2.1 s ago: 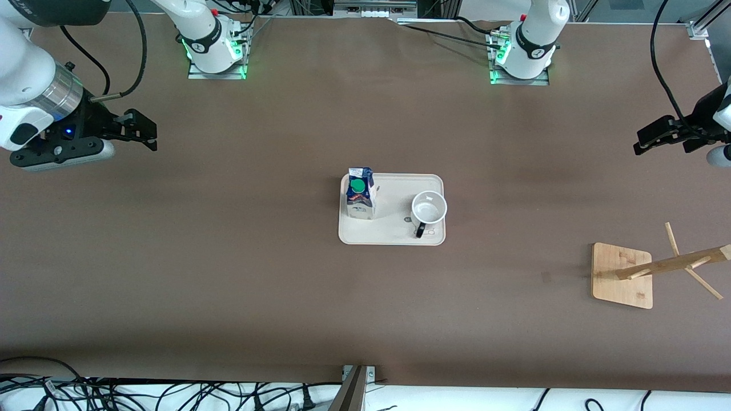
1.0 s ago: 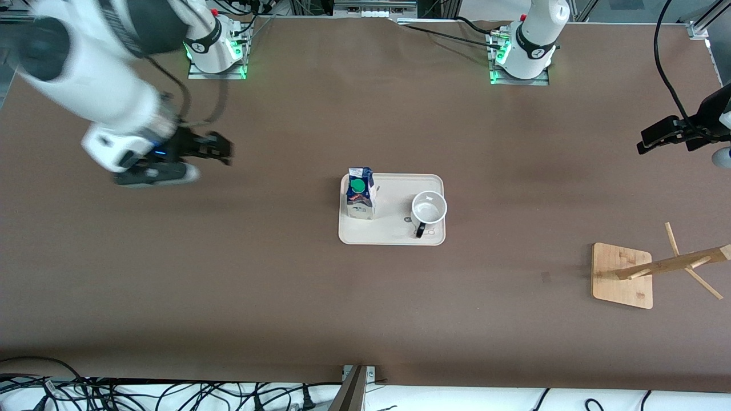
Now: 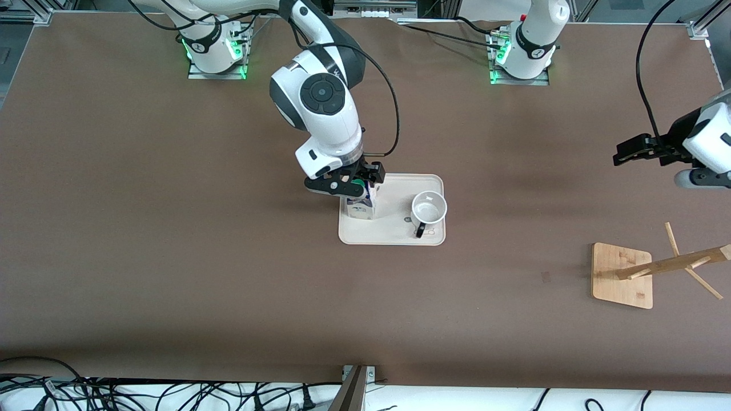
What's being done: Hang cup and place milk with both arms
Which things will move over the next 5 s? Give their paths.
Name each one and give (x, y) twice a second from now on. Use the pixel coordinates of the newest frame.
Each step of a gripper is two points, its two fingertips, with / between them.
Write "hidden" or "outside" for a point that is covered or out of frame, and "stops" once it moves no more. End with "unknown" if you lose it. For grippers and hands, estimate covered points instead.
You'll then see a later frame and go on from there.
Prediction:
blue and white milk carton: (361, 193) (359, 194) (338, 197) (277, 198) (216, 198) (204, 195) stops
white smiley mug: (428, 210) (428, 210) (428, 210) (428, 210) (428, 210) (428, 210) (428, 210) (428, 210) (428, 210) (430, 210) (450, 214)
robot's left gripper: (616, 165)/(659, 166) (614, 166)/(657, 170) (603, 167)/(645, 173) (554, 187)/(593, 196) (474, 189)/(507, 204) (422, 201)/(453, 215) (387, 192)/(416, 206) (396, 194)/(425, 208) (399, 195)/(427, 208) (407, 201)/(421, 206) (416, 203)/(418, 204)
robot's right gripper: (337, 178)/(371, 184) (342, 180)/(374, 185) (340, 188)/(355, 190) (246, 192)/(263, 192) (180, 191)/(196, 190) (184, 188)/(202, 187) (177, 188)/(208, 186) (144, 185)/(181, 181) (79, 135)/(123, 130) (73, 145)/(119, 139) (68, 147)/(116, 141)

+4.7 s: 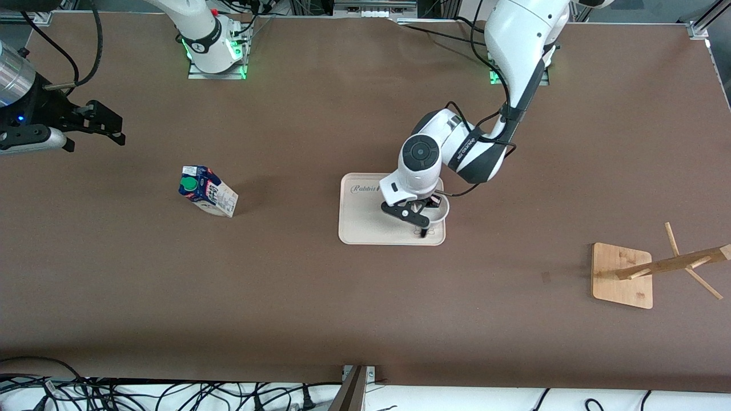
white smiley mug: (432, 210) (465, 218) (499, 226) (560, 236) (633, 243) (652, 243) (659, 244) (665, 244) (664, 248) (664, 255) (672, 265)
robot's left gripper: (415, 204)/(418, 205) (418, 200)/(420, 201) (470, 207)/(473, 207) (556, 236)/(559, 235) (618, 241)/(621, 241) (635, 243)/(637, 243) (641, 244)/(643, 244) (645, 246)/(648, 246) (656, 246)/(658, 246) (651, 246)/(669, 244) (642, 230)/(673, 229)
robot's right gripper: (75, 147)/(121, 141) (62, 146)/(111, 141) stops

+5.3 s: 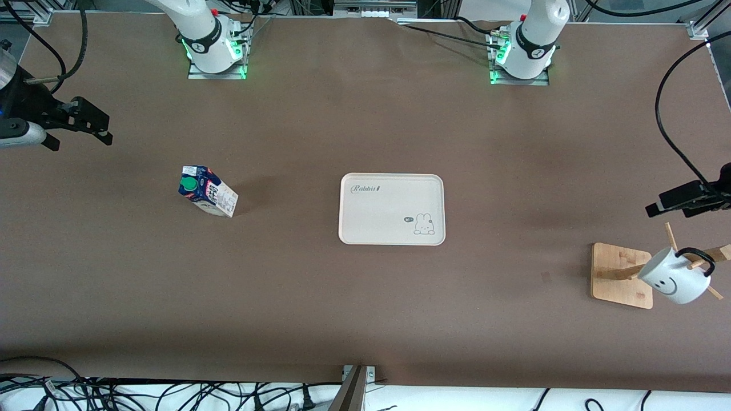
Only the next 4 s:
robot's left gripper: (649, 216)/(683, 217) (654, 189)/(701, 194) (612, 170)/(656, 177) (608, 171)/(653, 179) (631, 161)/(679, 169) (656, 165)/(704, 173) (662, 149)/(713, 155) (645, 152)/(692, 158) (645, 152)/(692, 158)

